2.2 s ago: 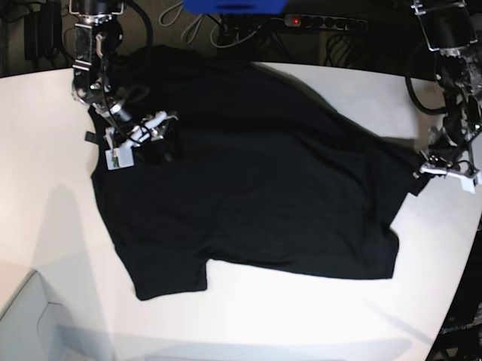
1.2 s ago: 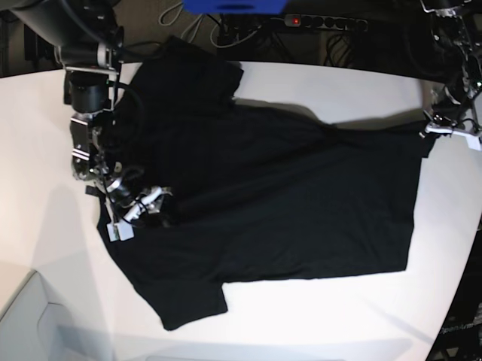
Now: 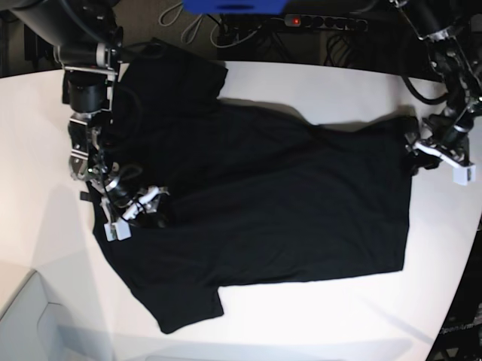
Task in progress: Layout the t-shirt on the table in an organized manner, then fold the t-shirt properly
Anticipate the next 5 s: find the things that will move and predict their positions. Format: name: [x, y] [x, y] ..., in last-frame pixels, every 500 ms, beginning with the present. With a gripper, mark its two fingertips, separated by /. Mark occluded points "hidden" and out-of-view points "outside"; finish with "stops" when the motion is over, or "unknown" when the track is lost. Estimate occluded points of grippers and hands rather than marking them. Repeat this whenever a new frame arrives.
black t-shirt: [233, 193] [233, 193] [232, 193] [231, 193] [232, 193] [231, 193] [231, 193] [231, 189] [231, 182] [230, 185] [230, 194]
robot's left gripper: [424, 169]/[405, 174] [421, 143]/[400, 147] [412, 152]/[402, 154] [407, 156]/[406, 156] [418, 155]/[410, 157] [407, 129]/[398, 128] [392, 208]/[383, 203] [359, 166]/[352, 158] [347, 124]/[341, 114] [386, 164]/[378, 158] [383, 204]/[376, 198]

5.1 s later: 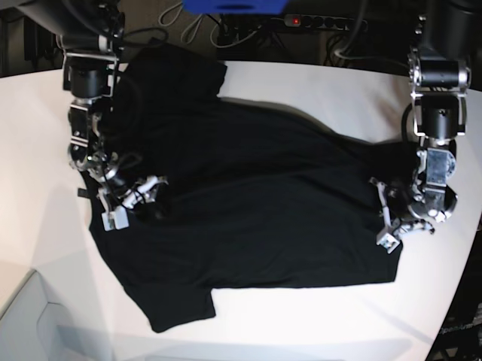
black t-shirt: [230, 196] [228, 199] [227, 202] [225, 204] [225, 204] [225, 204] [226, 204] [227, 202] [230, 198] stops
robot's left gripper: [384, 211]/[377, 205] [391, 246]/[383, 241] [413, 201]/[405, 196] [434, 186]/[411, 175] [423, 173]/[392, 161] [412, 170]/[394, 162] [401, 171]/[400, 171] [402, 150]/[401, 149] [404, 134]/[403, 133] [425, 177]/[400, 162] [388, 185]/[366, 170]
robot's right gripper: [167, 212]/[148, 214] [161, 197]/[138, 206] [155, 158]/[153, 159] [146, 184]/[145, 184] [148, 184]/[146, 185] [147, 185]/[145, 186] [147, 185]/[145, 185] [147, 185]/[145, 185] [154, 185]/[152, 185] stops

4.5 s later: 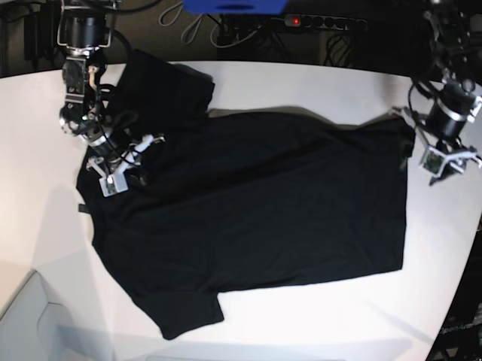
black t-shirt: [230, 198] [230, 198] [234, 190] [236, 187] [234, 189] [232, 190] [231, 189] [230, 188] [228, 184] [224, 179] [222, 178]
robot's left gripper: [425, 177]/[400, 162] [388, 185]/[366, 170] [398, 153]/[382, 130] [397, 154]/[378, 133] [414, 187]/[393, 176] [404, 195]/[384, 182] [404, 194]/[384, 181] [404, 193]/[383, 180] [404, 194]/[383, 181] [406, 200]/[386, 186] [407, 204]/[387, 190]
robot's right gripper: [152, 185]/[150, 186] [151, 185]/[149, 186] [151, 192]/[149, 192] [154, 191]/[152, 192] [136, 205]/[134, 206] [227, 151]/[224, 154] [276, 108]/[264, 129] [285, 111]/[276, 130] [280, 105]/[279, 106] [255, 76]/[255, 78] [240, 68]/[240, 69]

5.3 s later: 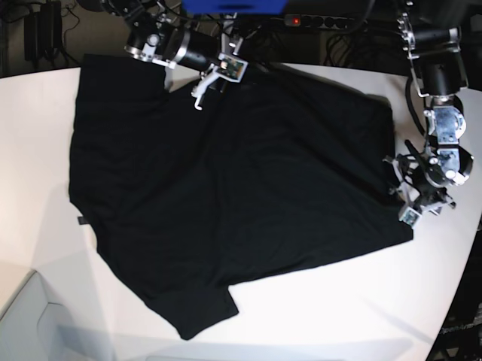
black t-shirt: [223, 178] [223, 178] [223, 188] [228, 194] [236, 196] [242, 197] [242, 197] [246, 197] [247, 196] [250, 194] [251, 194]
robot's left gripper: [411, 206]/[391, 192] [424, 194]/[401, 183] [404, 196]/[383, 185] [432, 215]/[412, 205] [471, 209]/[449, 202] [424, 175]/[401, 166] [421, 171]/[400, 163] [414, 175]/[413, 175] [410, 172]/[409, 172] [426, 147]/[422, 145] [442, 151]/[428, 141]
robot's right gripper: [271, 70]/[264, 84] [249, 118]/[240, 130] [233, 152]/[223, 162] [232, 156]/[222, 167] [213, 176]/[203, 184] [221, 177]/[210, 185] [221, 177]/[211, 185] [222, 174]/[211, 181] [222, 179]/[211, 186] [227, 182]/[216, 189] [221, 186]/[210, 193]

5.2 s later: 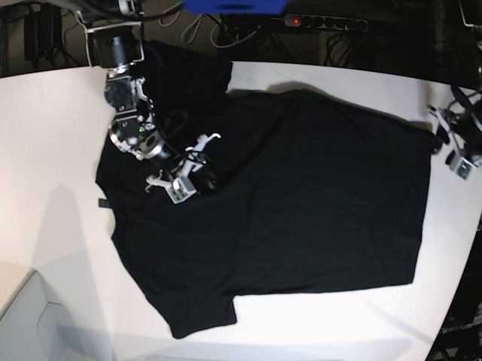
black t-shirt: [251, 194] [251, 194] [252, 193] [253, 194] [252, 194] [242, 200] [236, 201] [235, 200] stops
robot's left gripper: [444, 161]/[431, 152] [415, 178]/[402, 168] [424, 160]/[412, 148] [425, 123]/[415, 108] [411, 174]/[398, 165] [398, 190]/[386, 182] [402, 201]/[389, 192] [421, 180]/[408, 171] [422, 172]/[408, 166] [414, 168]/[400, 162] [399, 159]/[398, 159]
robot's right gripper: [218, 186]/[207, 193] [217, 186]/[207, 193] [217, 189]/[206, 196] [216, 193]/[206, 201] [207, 210]/[196, 217] [168, 194]/[157, 199] [151, 184]/[140, 188] [143, 190]/[130, 195] [157, 176]/[143, 182] [160, 166]/[147, 172] [171, 133]/[145, 144]

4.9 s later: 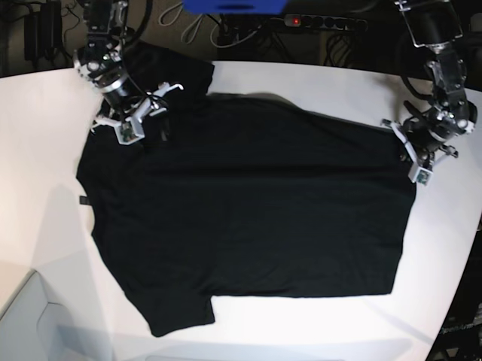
black t-shirt: [234, 198] [234, 198] [234, 197] [234, 196] [231, 201] [228, 212] [229, 226] stops
robot's left gripper: [400, 160]/[398, 159] [402, 168]/[401, 167] [399, 175]/[398, 174] [399, 175]/[398, 174] [399, 174]/[398, 174] [410, 181]/[409, 181] [411, 192]/[410, 192] [410, 192]/[408, 192] [404, 199]/[403, 199] [414, 199]/[393, 198] [414, 165]/[394, 168]
robot's right gripper: [170, 144]/[150, 152] [135, 130]/[103, 137] [131, 113]/[99, 120] [132, 105]/[101, 111] [116, 112]/[114, 113] [107, 148]/[105, 149] [111, 192]/[109, 192] [112, 215]/[110, 215] [121, 217]/[119, 217] [127, 216]/[103, 218] [122, 210]/[93, 212]

